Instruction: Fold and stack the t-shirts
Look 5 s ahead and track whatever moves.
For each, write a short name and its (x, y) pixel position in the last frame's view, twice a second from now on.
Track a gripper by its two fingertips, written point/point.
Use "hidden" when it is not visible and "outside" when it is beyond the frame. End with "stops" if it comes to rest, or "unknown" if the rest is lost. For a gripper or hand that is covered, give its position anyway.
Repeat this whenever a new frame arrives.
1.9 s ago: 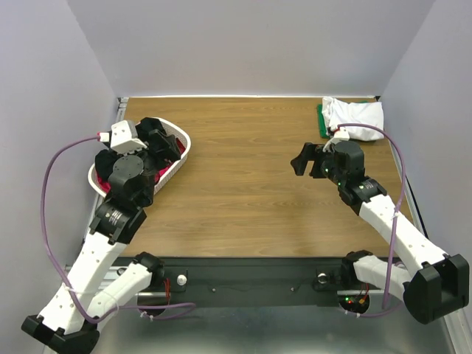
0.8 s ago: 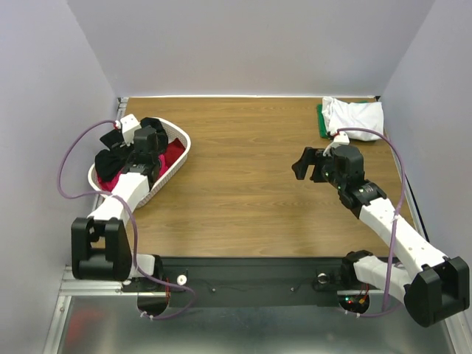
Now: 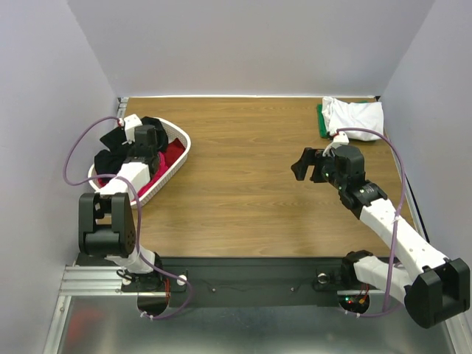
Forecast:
black t-shirt: (130, 148) (146, 115) (186, 115) (256, 160) (270, 169) (270, 169) (270, 169) (270, 169) (270, 169) (268, 165) (265, 161)
left gripper: (101, 139)/(112, 148) (140, 65)/(141, 67) (189, 44)/(183, 46) (248, 97)/(234, 106) (243, 163)/(231, 168) (244, 197)/(229, 199) (252, 206)/(229, 206) (251, 208)/(233, 206) (245, 208)/(237, 206) (235, 178)/(231, 178) (225, 147)/(223, 150)
right gripper: (295, 176)/(313, 181) (294, 176)/(312, 181) (298, 176)/(315, 181) (306, 175)/(324, 181) (301, 179)/(320, 183) (298, 180)/(318, 184) (298, 181)/(317, 184) (297, 181)/(317, 185) (297, 181)/(316, 185) (292, 191)/(310, 195) (283, 201)/(299, 204)

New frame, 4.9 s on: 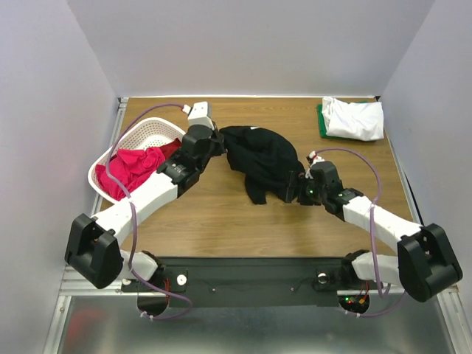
black t-shirt: (265, 161) (263, 160) (260, 159) (248, 148) (229, 148) (231, 156) (235, 161) (236, 161) (236, 161) (238, 161) (242, 151)
left gripper: (225, 148)/(223, 150) (224, 144)/(222, 146) (223, 140)/(222, 142) (193, 118)/(192, 121) (147, 97)/(145, 100) (148, 109)/(146, 112) (150, 117)/(148, 119) (151, 119)/(150, 121) stops
right gripper: (287, 201)/(303, 204) (269, 201)/(282, 204) (251, 201)/(262, 203) (270, 192)/(273, 195) (301, 155)/(303, 158) (291, 174)/(296, 178) (287, 174)/(302, 179) (278, 158)/(291, 161) (276, 149)/(282, 151) (280, 146)/(283, 148) (298, 138)/(301, 140)

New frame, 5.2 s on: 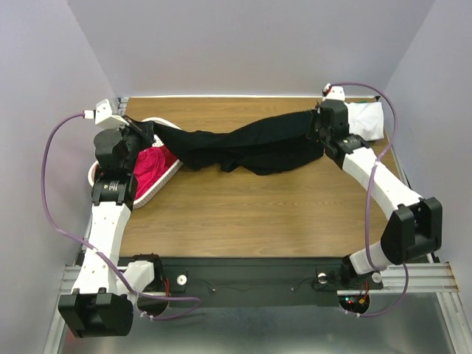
black t-shirt: (243, 145) (227, 153) stops
right gripper: (310, 133)/(312, 136) (305, 170)/(309, 173) (297, 173)/(307, 176) (297, 171)/(307, 173) (297, 168)/(307, 170) (297, 164)/(306, 166) (298, 162)/(307, 164) (300, 162)/(308, 164) (300, 163)/(309, 165) (299, 165)/(308, 167) (301, 168)/(308, 169)

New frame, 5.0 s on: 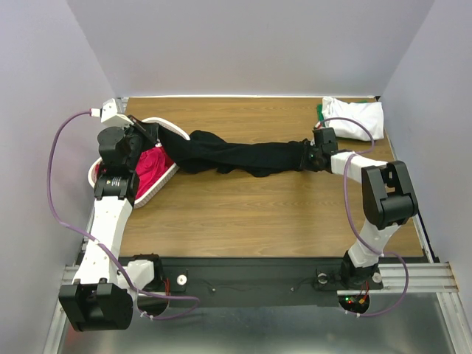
black t-shirt: (227, 153) (227, 153) (230, 153) (260, 150) (250, 158) (238, 191) (251, 203) (249, 124) (225, 117) (257, 191) (263, 219)
left gripper: (159, 123)/(157, 125) (159, 123)/(157, 125) (158, 123)/(156, 125) (153, 114)/(150, 113) (146, 107)/(142, 105) (127, 128)/(122, 124) (165, 68)/(162, 64) (182, 52)/(179, 49) (149, 79)/(145, 75) (117, 124)/(111, 120) (172, 89)/(166, 88)
right gripper: (301, 168)/(308, 170) (305, 167)/(308, 169) (317, 153)/(319, 156) (345, 115)/(347, 118) (372, 100)/(375, 100) (410, 103)/(414, 101) (352, 91)/(355, 90) (344, 77)/(347, 76) (373, 89)/(376, 88) (422, 105)/(426, 102) (382, 105)/(388, 105)

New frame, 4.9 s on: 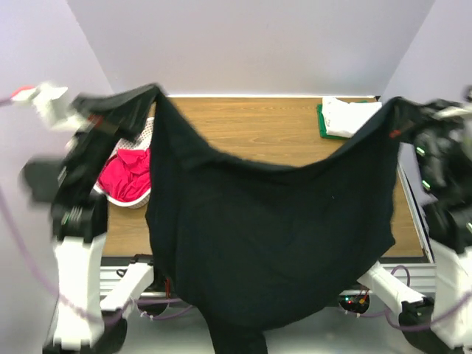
black t-shirt: (264, 225) (260, 204) (258, 195) (258, 195) (258, 195) (259, 194) stops
left gripper: (159, 88)/(155, 85) (210, 91)/(195, 97) (227, 83)/(218, 99) (226, 155)/(207, 162) (232, 161)/(212, 165) (224, 169)/(207, 175) (217, 176)/(201, 184) (209, 183)/(195, 194) (219, 219)/(206, 228) (226, 245)/(216, 259) (230, 264)/(222, 282)
right gripper: (395, 100)/(398, 98) (346, 119)/(358, 123) (327, 131)/(341, 136) (313, 160)/(331, 164) (308, 166)/(327, 173) (311, 163)/(330, 168) (314, 159)/(332, 164) (317, 156)/(334, 160) (316, 160)/(334, 165) stops

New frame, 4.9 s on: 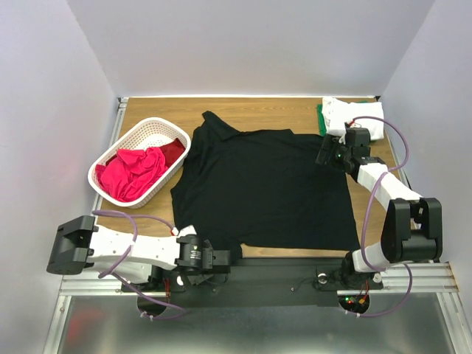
black t-shirt: (260, 191) (260, 191) (260, 191) (261, 190) (264, 187) (267, 184) (268, 182) (268, 182) (269, 179) stops
left gripper: (229, 264)/(221, 282) (231, 265)/(225, 281) (233, 265)/(229, 277) (231, 260)/(230, 266) (225, 231)/(224, 235) (222, 211)/(221, 215) (218, 204)/(216, 208) (219, 202)/(216, 206) (217, 195)/(214, 198) (215, 192)/(212, 195) (214, 189)/(211, 192)
right gripper: (317, 162)/(335, 167) (317, 162)/(335, 167) (317, 162)/(335, 166) (317, 164)/(335, 168) (321, 169)/(339, 175) (323, 181)/(345, 190) (321, 195)/(353, 214) (324, 213)/(358, 232) (325, 216)/(355, 233) (323, 220)/(352, 235) (319, 225)/(348, 238)

